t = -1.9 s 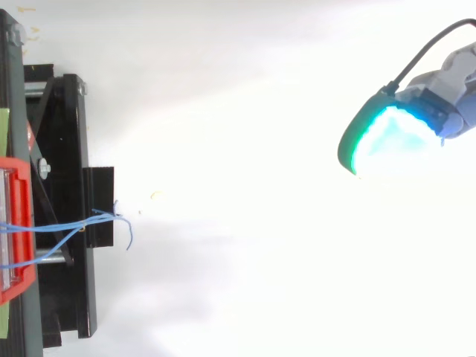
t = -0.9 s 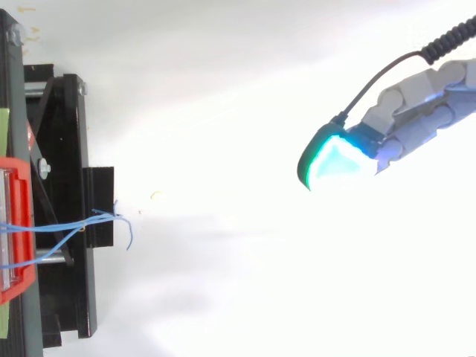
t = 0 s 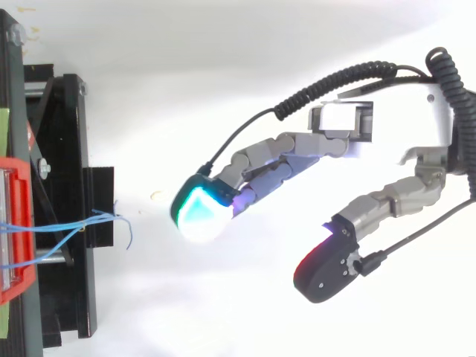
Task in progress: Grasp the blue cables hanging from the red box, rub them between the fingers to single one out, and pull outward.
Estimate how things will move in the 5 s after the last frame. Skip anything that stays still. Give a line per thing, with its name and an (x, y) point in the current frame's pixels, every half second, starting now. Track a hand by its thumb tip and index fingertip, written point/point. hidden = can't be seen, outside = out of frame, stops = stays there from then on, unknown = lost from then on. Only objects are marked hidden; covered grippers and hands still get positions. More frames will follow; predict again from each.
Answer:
blue cable: (74, 235) (74, 235) (74, 235) (74, 235) (72, 237) (73, 237) (72, 244) (70, 250) (70, 254) (70, 248) (70, 247)
robot hand: (287, 274)/(194, 238) (260, 251)/(169, 203) (205, 262)/(135, 210) (158, 258)/(100, 213) (140, 265)/(79, 216) (129, 261)/(73, 212) (113, 259)/(72, 229) (97, 257)/(70, 245) (90, 261)/(69, 252) (94, 242)/(78, 241) (97, 237)/(83, 236)

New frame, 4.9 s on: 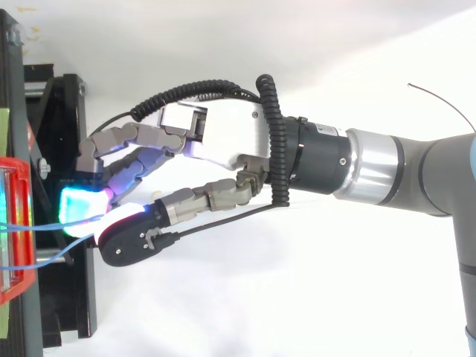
blue cable: (67, 223) (69, 224) (71, 225) (73, 226) (74, 227) (76, 228) (78, 230) (79, 233) (81, 239) (82, 246) (85, 249)
blue cable: (65, 225) (66, 226) (68, 227) (70, 228) (72, 229) (73, 230) (75, 231) (76, 234) (78, 241) (80, 247) (82, 252)
blue cable: (70, 247) (71, 249) (71, 252) (72, 254) (72, 255) (72, 255) (71, 257) (71, 262) (71, 269) (72, 277) (72, 283)
robot hand: (97, 237)/(83, 236) (98, 239)/(84, 238) (100, 240)/(86, 241) (102, 242)/(87, 243) (104, 245)/(92, 245) (106, 248)/(97, 247) (105, 252)/(98, 250) (93, 262)/(85, 257) (99, 274)/(91, 265) (108, 280)/(99, 272) (114, 288)/(100, 276)

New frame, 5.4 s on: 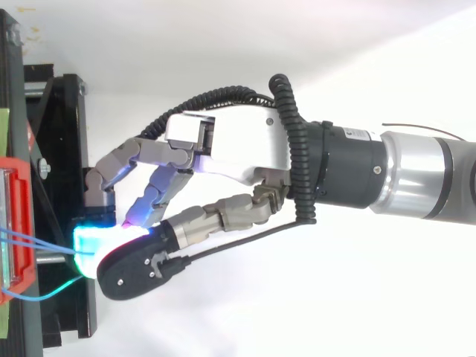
blue cable: (85, 249) (86, 249) (88, 250) (89, 251) (90, 248) (92, 245) (93, 243) (93, 240) (94, 238) (96, 233) (98, 230)
blue cable: (82, 251) (83, 250) (85, 251) (87, 252) (88, 248) (90, 246) (91, 245) (91, 243) (92, 241) (93, 237) (94, 234)
robot hand: (97, 268)/(97, 277) (100, 267)/(103, 278) (113, 276)/(114, 280) (123, 283)/(122, 281) (119, 278)/(120, 280) (126, 281)/(118, 279) (125, 275)/(115, 276) (113, 259)/(113, 273) (112, 259)/(114, 272) (116, 257)/(117, 267) (119, 256)/(119, 263)

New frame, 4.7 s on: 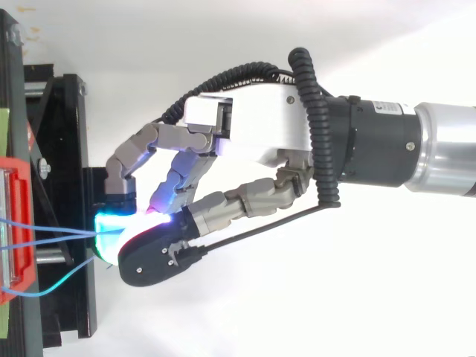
blue cable: (97, 231) (98, 230) (100, 223) (106, 213) (113, 213) (107, 231) (104, 224) (105, 215) (106, 215) (108, 221) (109, 224)
blue cable: (93, 235) (94, 233) (97, 229) (102, 216) (106, 212) (103, 224) (102, 228) (102, 226) (103, 224) (106, 227) (107, 228)
robot hand: (117, 254)/(118, 264) (121, 257)/(119, 262) (120, 248)/(122, 258) (115, 219)/(123, 238) (120, 225)/(123, 235) (132, 243)/(126, 242) (144, 253)/(126, 244) (141, 247)/(125, 241) (127, 234)/(124, 235) (139, 241)/(121, 237) (143, 245)/(119, 238)

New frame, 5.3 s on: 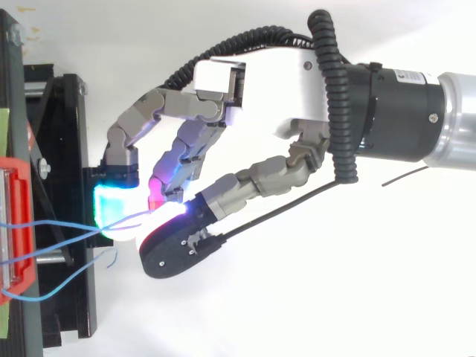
blue cable: (109, 225) (113, 226) (112, 225) (116, 221) (120, 219) (121, 221) (126, 224) (131, 227) (130, 230) (130, 232) (131, 235)
blue cable: (106, 228) (106, 228) (108, 227) (108, 224) (107, 223) (108, 224) (110, 228) (110, 231) (111, 233) (112, 235) (112, 237)
robot hand: (138, 245)/(119, 238) (136, 243)/(119, 238) (136, 241)/(118, 237) (145, 227)/(134, 224) (152, 216)/(146, 215) (152, 217)/(147, 217) (152, 222)/(147, 221) (155, 229)/(150, 223) (160, 233)/(158, 224) (168, 241)/(162, 226) (177, 243)/(164, 227)

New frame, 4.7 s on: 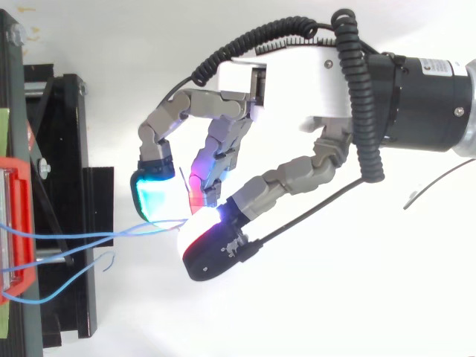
blue cable: (130, 231) (132, 238) (135, 237) (137, 236) (135, 235) (133, 243) (132, 245) (131, 244) (131, 245) (139, 235) (140, 230)
blue cable: (112, 234) (112, 239) (112, 237) (112, 237) (112, 239) (111, 245) (111, 247) (112, 246) (113, 246) (112, 243) (112, 240)
robot hand: (179, 248)/(164, 227) (175, 240)/(164, 227) (172, 238)/(162, 226) (170, 237)/(160, 225) (170, 239)/(159, 226) (168, 241)/(159, 226) (170, 243)/(160, 227) (175, 244)/(163, 228) (178, 243)/(164, 228) (172, 239)/(162, 228) (170, 239)/(160, 228)

